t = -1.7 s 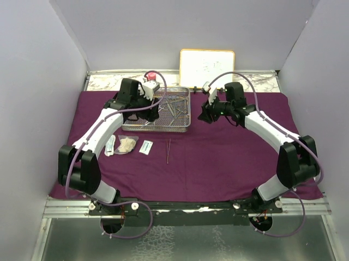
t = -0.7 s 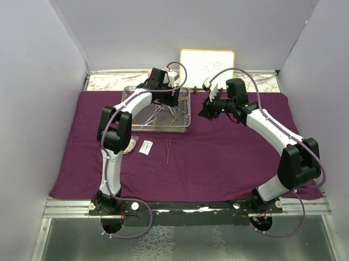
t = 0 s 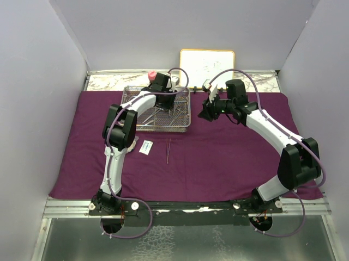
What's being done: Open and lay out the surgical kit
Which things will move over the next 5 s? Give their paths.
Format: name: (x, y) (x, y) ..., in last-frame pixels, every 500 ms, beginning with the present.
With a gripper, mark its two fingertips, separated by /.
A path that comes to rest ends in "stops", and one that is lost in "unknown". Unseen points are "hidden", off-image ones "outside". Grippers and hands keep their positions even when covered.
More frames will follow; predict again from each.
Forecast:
metal tweezers: (170, 109) (167, 108) (163, 105) (160, 106) hidden hidden hidden (173, 116) (177, 116) (183, 112) (193, 100)
robot's left gripper: (168, 106)/(172, 107) (169, 106)/(170, 106) (165, 102)/(166, 103) (160, 101)/(161, 102) (156, 105)/(157, 106) (159, 109)/(159, 110) (163, 118)/(163, 120) (165, 121)/(164, 122) (165, 121)/(165, 122) (167, 107)/(166, 124) (167, 93)/(178, 104)
robot's right gripper: (199, 115)/(201, 111) (199, 116)/(201, 112) (199, 116)/(201, 112) (198, 117)/(201, 113) (198, 117)/(201, 114) (194, 121)/(197, 115) (183, 130)/(185, 124) (179, 130)/(180, 126) (179, 129)/(179, 128) (186, 121)/(187, 120) (201, 107)/(201, 106)

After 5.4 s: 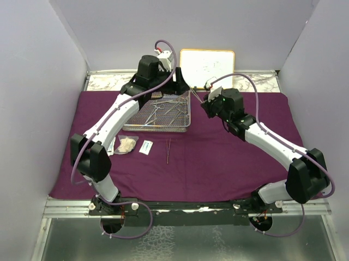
metal tweezers: (196, 96) (195, 97) (194, 99) (193, 99) (192, 101) (189, 104) (186, 107) (184, 123) (180, 138) (174, 146) (173, 150)
robot's left gripper: (178, 86)/(189, 88) (184, 91)/(191, 89) (184, 90)/(188, 89) (185, 89)/(186, 89) (185, 90)/(185, 90) (184, 94)/(184, 94) (183, 97)/(183, 97) (185, 111)/(185, 111) (180, 132)/(180, 133) (176, 138)/(175, 139) (177, 141)/(177, 141)
robot's right gripper: (202, 104)/(202, 104) (200, 106)/(200, 105) (199, 107)/(199, 106) (198, 108)/(199, 107) (197, 110)/(198, 109) (194, 114)/(197, 111) (193, 116)/(198, 112) (201, 108)/(206, 104) (204, 107)/(208, 103) (202, 110)/(207, 106) (202, 111)/(206, 108)

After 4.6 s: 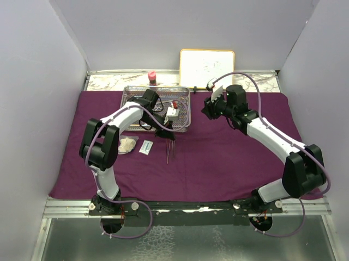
robot's left gripper: (176, 139)/(176, 139) (177, 141)/(177, 142) (177, 141)/(177, 141) (177, 140)/(177, 141) (176, 141)/(176, 141) (176, 140)/(176, 141) (176, 139)/(175, 141) (175, 140)/(173, 144) (178, 144)/(176, 149) (180, 149)/(177, 155) (180, 158)/(175, 164)

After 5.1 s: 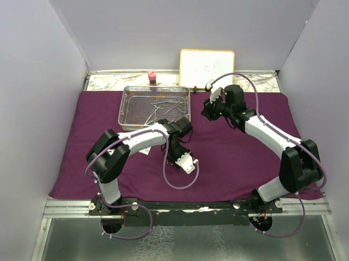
robot's left gripper: (180, 158)/(175, 163) (178, 160)/(173, 163) (177, 160)/(172, 163) (175, 161)/(172, 162) (174, 161)/(173, 162) (177, 159)/(177, 159) (178, 151)/(178, 152) (155, 123)/(155, 125) (135, 99)/(138, 104) (133, 96)/(139, 103) (133, 96)/(139, 103)
robot's right gripper: (202, 112)/(205, 110) (202, 112)/(205, 109) (202, 112)/(205, 109) (202, 112)/(205, 109) (202, 112)/(205, 109) (202, 112)/(205, 110) (199, 115)/(202, 112) (184, 138)/(185, 134) (177, 148)/(178, 144) (173, 146)/(175, 142) (172, 147)/(175, 143)

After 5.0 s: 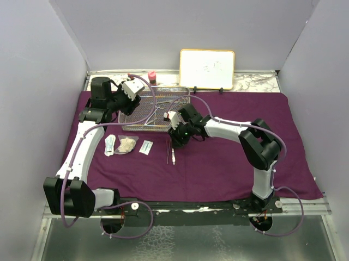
metal tweezers: (173, 153) (173, 153) (173, 153) (173, 153) (173, 153) (173, 153) (176, 152) (179, 151) (181, 150) (177, 151) (176, 153)

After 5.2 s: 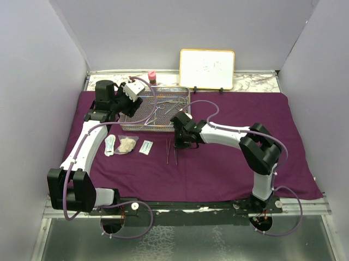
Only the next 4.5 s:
robot's left gripper: (131, 97)/(140, 105) (131, 97)/(140, 105) (131, 97)/(140, 105) (132, 97)/(141, 106) (132, 98)/(141, 107) (133, 98)/(141, 107) (133, 98)/(141, 107) (133, 98)/(142, 107) (126, 100)/(139, 112) (120, 122)/(133, 133)
robot's right gripper: (174, 147)/(175, 147) (172, 148)/(173, 148) (172, 148)/(173, 148) (172, 148)/(174, 148) (172, 148)/(174, 148) (173, 146)/(175, 146) (172, 147)/(175, 147) (171, 142)/(174, 142) (167, 131)/(169, 130) (169, 131)/(170, 130)

